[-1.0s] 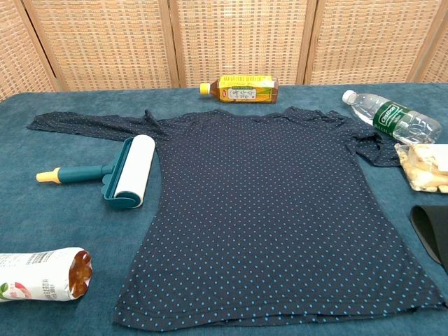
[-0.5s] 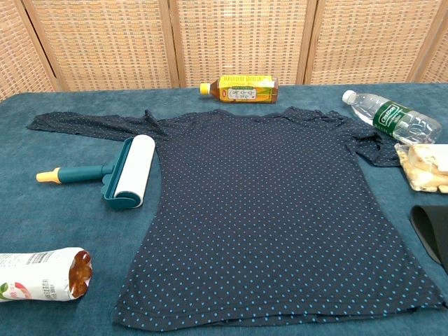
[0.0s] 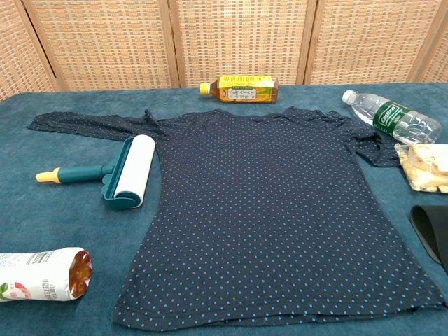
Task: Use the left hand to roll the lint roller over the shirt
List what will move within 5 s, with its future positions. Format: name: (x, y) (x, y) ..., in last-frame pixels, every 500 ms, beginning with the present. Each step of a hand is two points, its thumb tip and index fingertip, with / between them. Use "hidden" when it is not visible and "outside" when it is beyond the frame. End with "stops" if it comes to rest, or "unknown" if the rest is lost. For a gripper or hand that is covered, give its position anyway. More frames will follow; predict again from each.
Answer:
teal lint roller with white roll: (115, 174) (115, 174) (115, 174) (115, 174) (115, 174) (115, 174) (116, 174) (114, 167) (119, 150) (145, 145) (175, 160)
left robot hand: outside outside outside (26, 165)/(31, 148) (46, 168)/(50, 150) (64, 177)/(69, 159) (75, 186)/(79, 167) (72, 172)/(76, 157) (75, 147)/(79, 133) (101, 140)/(104, 125) (132, 155)/(136, 139)

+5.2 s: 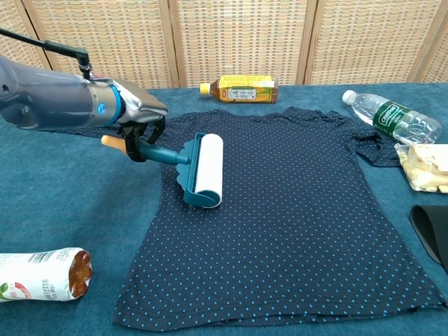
teal lint roller with white roll: (188, 166) (224, 172) (209, 173) (190, 172) (190, 172) (222, 176) (196, 173) (153, 160) (130, 158) (119, 174) (119, 174)
left robot hand: (144, 160)/(149, 144) (180, 165)/(185, 148) (165, 166)/(170, 149) (146, 165)/(152, 147) (146, 165)/(152, 147) (178, 168)/(183, 150) (152, 166)/(157, 148) (108, 156)/(112, 139) (79, 151)/(93, 127) (59, 155)/(87, 115) outside

